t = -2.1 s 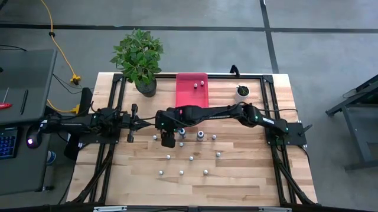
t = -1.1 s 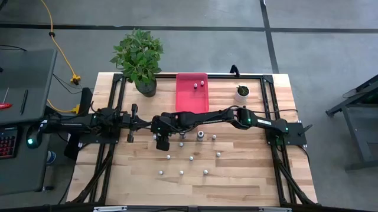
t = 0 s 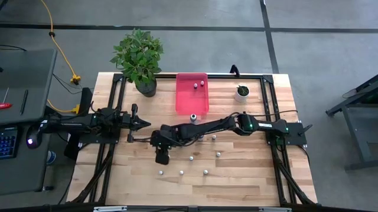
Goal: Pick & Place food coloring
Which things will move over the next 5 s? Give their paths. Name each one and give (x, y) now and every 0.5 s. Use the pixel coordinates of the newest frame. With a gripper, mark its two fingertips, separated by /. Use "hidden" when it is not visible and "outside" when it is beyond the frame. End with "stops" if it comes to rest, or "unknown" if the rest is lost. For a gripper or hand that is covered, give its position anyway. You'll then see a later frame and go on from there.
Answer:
robot's right gripper: (156, 151)/(157, 144) (154, 145)/(155, 138) (163, 149)/(159, 142) (166, 144)/(161, 139) (162, 141)/(157, 138) (163, 141)/(157, 138) (161, 139)/(155, 136) (161, 140)/(156, 137) (163, 141)/(157, 137) stops

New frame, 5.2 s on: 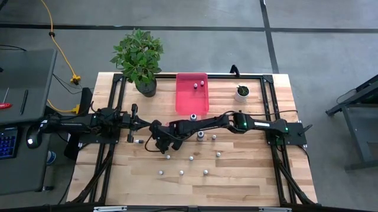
large red food coloring bottle: (166, 127) (165, 130) (163, 133) (162, 135) (161, 134) (161, 134) (183, 96) (185, 77) (182, 71) (183, 74) (183, 77)
robot's right gripper: (163, 138)/(160, 135) (160, 142)/(157, 139) (153, 145)/(151, 142) (148, 152)/(147, 148) (142, 154)/(142, 148) (157, 135)/(158, 130) (182, 92)/(185, 88) (179, 73)/(182, 71) stops

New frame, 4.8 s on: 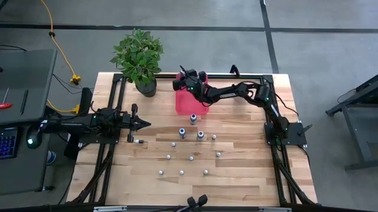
robot's right gripper: (181, 72)/(184, 71) (181, 72)/(185, 71) (178, 72)/(182, 71) (181, 72)/(184, 72) (181, 72)/(185, 72) (178, 72)/(182, 72) (177, 72)/(184, 71) (179, 68)/(187, 67) (184, 60)/(191, 56) (197, 74)/(203, 67) (197, 96)/(201, 88)

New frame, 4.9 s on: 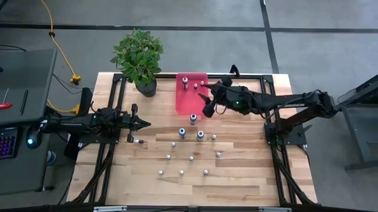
robot's right gripper: (197, 93)/(202, 86) (196, 101)/(201, 92) (192, 110)/(195, 101) (181, 126)/(182, 117) (205, 142)/(206, 134) (216, 144)/(217, 136) (213, 140)/(215, 133) (214, 140)/(216, 133) (213, 140)/(214, 133) (214, 138)/(214, 136) (214, 137)/(214, 136)

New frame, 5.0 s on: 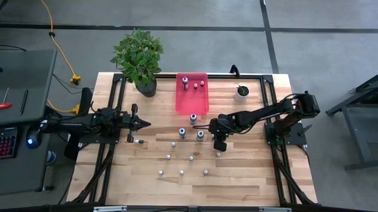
small white-capped food coloring bottle: (214, 137) (211, 132) (203, 109) hidden hidden hidden hidden hidden hidden hidden hidden
robot's right gripper: (214, 137)/(214, 136) (212, 132)/(212, 131) (203, 109)/(203, 108) (201, 96)/(202, 95) (200, 92)/(201, 91) (201, 87)/(202, 87) (199, 87)/(200, 87) (200, 87)/(201, 86) (200, 87)/(201, 86) (199, 88)/(202, 86) (201, 86)/(204, 83)

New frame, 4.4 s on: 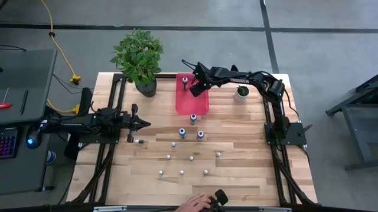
robot's right gripper: (199, 88)/(202, 86) (200, 86)/(204, 83) (201, 86)/(205, 82) (200, 99)/(203, 93) (221, 132)/(222, 126) (222, 153)/(222, 147) (221, 159)/(220, 152) (218, 159)/(218, 152) (218, 157)/(218, 153) (218, 156)/(218, 153) (215, 156)/(215, 153)

